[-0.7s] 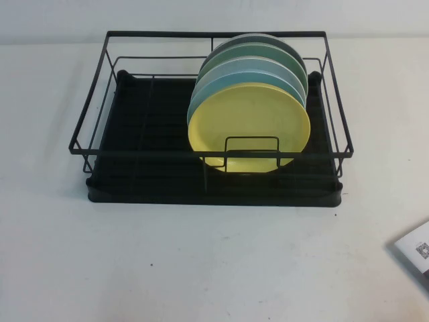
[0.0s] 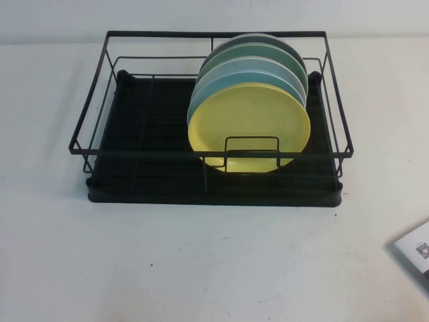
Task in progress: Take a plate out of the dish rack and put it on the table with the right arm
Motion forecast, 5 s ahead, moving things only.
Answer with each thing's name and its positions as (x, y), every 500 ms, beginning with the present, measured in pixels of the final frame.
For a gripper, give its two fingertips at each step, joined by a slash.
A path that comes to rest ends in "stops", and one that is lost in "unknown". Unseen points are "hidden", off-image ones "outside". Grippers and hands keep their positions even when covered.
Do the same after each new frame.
yellow plate: (249, 127) (249, 127) (249, 127) (249, 127) (249, 127) (249, 127) (249, 127) (249, 125) (246, 81) (243, 121) (241, 235)
robot's right gripper: outside outside outside outside (362, 109)/(362, 109) (270, 92)/(280, 80) (263, 95)/(271, 80) (263, 100)/(268, 90) (268, 52)/(271, 47) (307, 19)/(312, 14) (287, 208)/(292, 208)

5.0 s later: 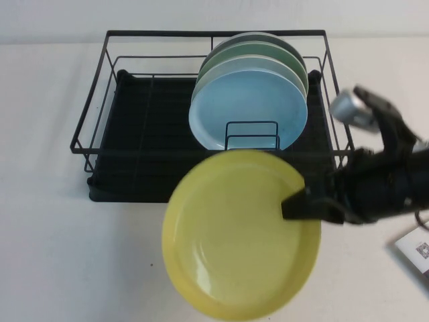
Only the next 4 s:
yellow plate: (241, 235) (235, 251) (233, 263) stops
robot's right gripper: (287, 208)/(292, 208) (276, 248)/(281, 250) (276, 246)/(292, 251) (317, 216)/(331, 218) (408, 207)/(409, 207) outside outside outside outside

